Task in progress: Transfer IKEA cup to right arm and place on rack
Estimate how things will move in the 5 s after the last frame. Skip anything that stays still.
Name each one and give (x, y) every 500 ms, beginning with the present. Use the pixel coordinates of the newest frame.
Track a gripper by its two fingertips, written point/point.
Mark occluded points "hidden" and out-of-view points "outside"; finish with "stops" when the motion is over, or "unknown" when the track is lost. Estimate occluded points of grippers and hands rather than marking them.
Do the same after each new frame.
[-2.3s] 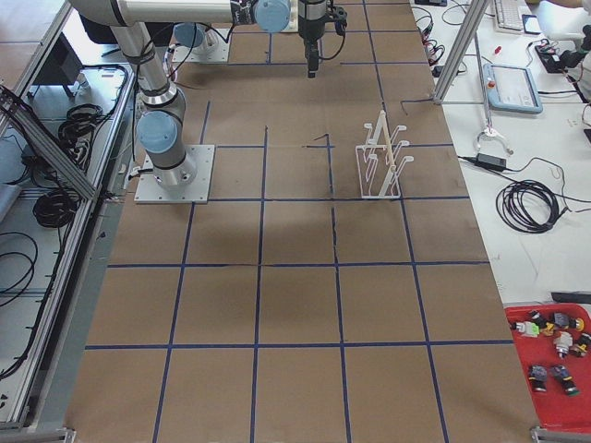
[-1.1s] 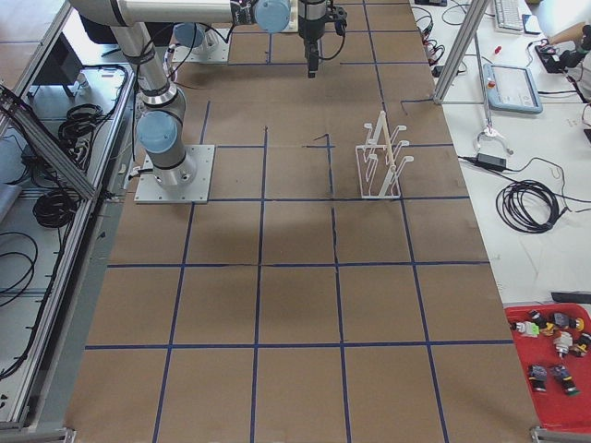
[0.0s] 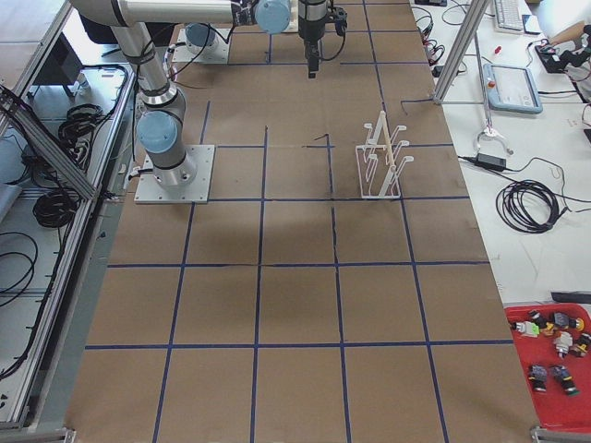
robot's left gripper: outside outside outside (315, 3)/(316, 12) (314, 14)/(314, 23) (314, 16)/(314, 25) (316, 19)/(316, 20) (322, 1)/(322, 2) outside outside outside
robot's right gripper: (309, 59)/(312, 78) (318, 58)/(321, 77) (331, 46)/(332, 68) (345, 26)/(342, 52) (349, 17)/(345, 45) (350, 17)/(343, 44) (341, 19)/(334, 46) (336, 26)/(328, 53) (334, 27)/(323, 50) (331, 25)/(319, 47) (331, 30)/(319, 52)

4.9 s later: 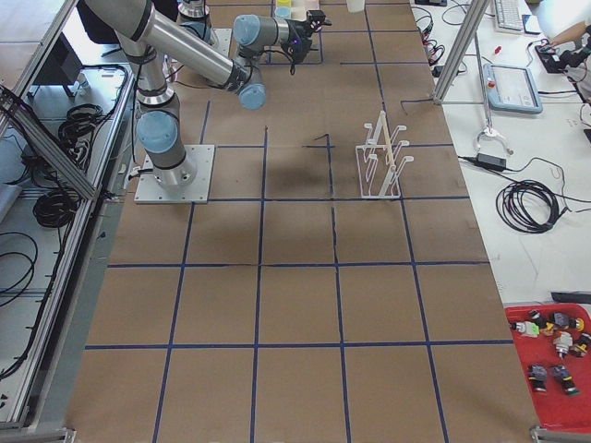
white cup: (356, 1) (349, 9) (342, 13) (336, 16) (331, 19) (331, 21) (331, 22) (331, 23) (332, 24) (333, 24) (350, 33)
robot's left gripper: outside (346, 6)/(346, 6) (330, 15)/(330, 15) (323, 19)/(322, 19) (322, 19)/(322, 19) (322, 19)/(322, 19) (322, 20)/(322, 20) (322, 20)/(321, 20) (323, 19)/(322, 19) (329, 16)/(318, 17) (338, 4)/(321, 5)
robot's right gripper: (331, 29)/(319, 51) (332, 32)/(319, 53) (332, 31)/(319, 51) (335, 26)/(320, 46) (335, 23)/(320, 42) (337, 18)/(321, 37) (339, 16)/(324, 35) (339, 17)/(325, 34) (340, 19)/(328, 33) (340, 19)/(329, 33) (346, 21)/(335, 35)

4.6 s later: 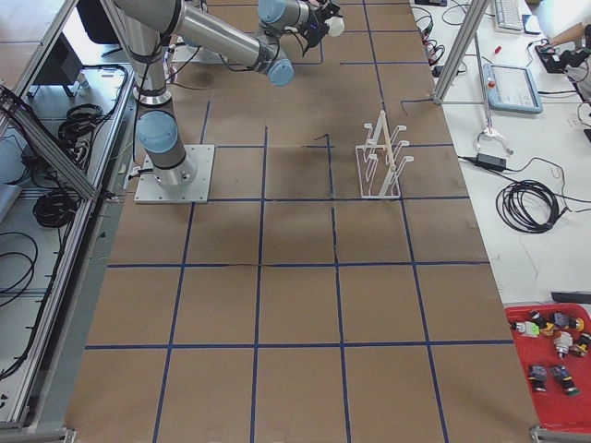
white cup: (333, 24) (353, 35) (373, 45) (392, 57) (401, 79) (409, 99) (410, 108) (410, 117) (405, 128) (400, 135) (400, 137)
robot's left gripper: (330, 15)/(317, 16) (339, 2)/(324, 3) outside outside/(345, 2) outside outside outside outside outside/(283, 5) (284, 6)/(284, 16) (282, 14)/(282, 24)
robot's right gripper: (341, 19)/(329, 33) (350, 23)/(338, 37) (375, 29)/(365, 46) (397, 46)/(391, 67) (407, 76)/(405, 96) (412, 91)/(414, 108) (415, 99)/(417, 116) (413, 109)/(415, 125) (411, 117)/(411, 135) (410, 115)/(409, 136) (410, 101)/(410, 122)

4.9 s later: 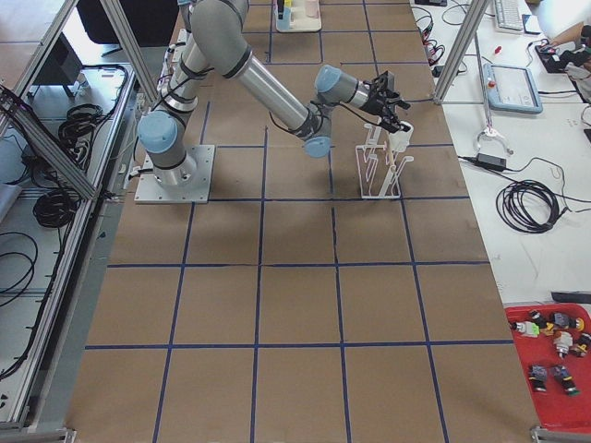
light blue cup: (283, 18) (283, 18) hidden hidden hidden hidden hidden hidden (344, 5) (337, 10) (332, 15)
robot's left gripper: (283, 13)/(282, 23) (283, 16)/(283, 25) (285, 20)/(285, 23) (297, 6)/(297, 6) outside outside outside outside (337, 3)/(336, 3) (325, 10)/(324, 10) (321, 17)/(321, 17)
robot's right gripper: (410, 107)/(410, 128) (409, 80)/(410, 101) (403, 51)/(405, 72) (379, 25)/(380, 49) (358, 8)/(354, 38) (342, 9)/(336, 38) (337, 18)/(329, 44) (338, 25)/(328, 50) (336, 28)/(323, 49) (338, 26)/(325, 46) (339, 22)/(325, 42)

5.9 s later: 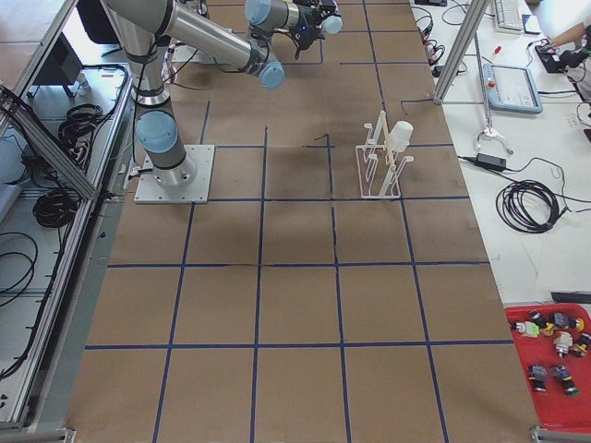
light blue cup: (331, 20) (331, 21) (331, 21) (332, 21) (333, 21) (336, 24) (360, 43) (376, 68) (391, 91) (404, 107) (417, 124)
robot's left gripper: (321, 18)/(321, 18) (321, 17)/(321, 17) (321, 17)/(321, 17) (322, 17)/(321, 17) (329, 13)/(315, 14) (338, 1)/(319, 3) outside outside/(354, 1) outside/(334, 1) outside outside
robot's right gripper: (340, 19)/(325, 38) (341, 16)/(327, 35) (341, 16)/(328, 34) (341, 18)/(330, 32) (341, 18)/(330, 32) (346, 18)/(336, 33) (369, 35)/(359, 52) (388, 51)/(381, 72) (399, 87)/(394, 106) (415, 103)/(412, 121) (426, 118)/(426, 134)

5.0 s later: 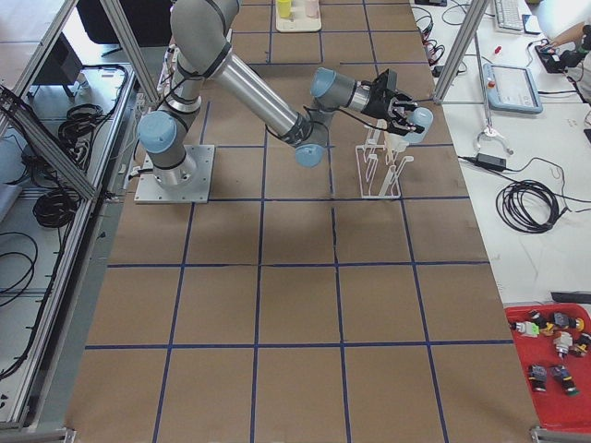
light blue cup: (417, 125) (416, 137) (414, 149) (409, 161) (406, 167) stops
robot's right gripper: (426, 118)/(426, 135) (427, 131)/(426, 148) (425, 139)/(424, 155) (419, 144)/(418, 160) (416, 140)/(415, 162) (420, 132)/(419, 154) (416, 112)/(416, 134) (402, 86)/(404, 107) (368, 79)/(368, 99) (336, 61)/(335, 80) (323, 59)/(321, 78)

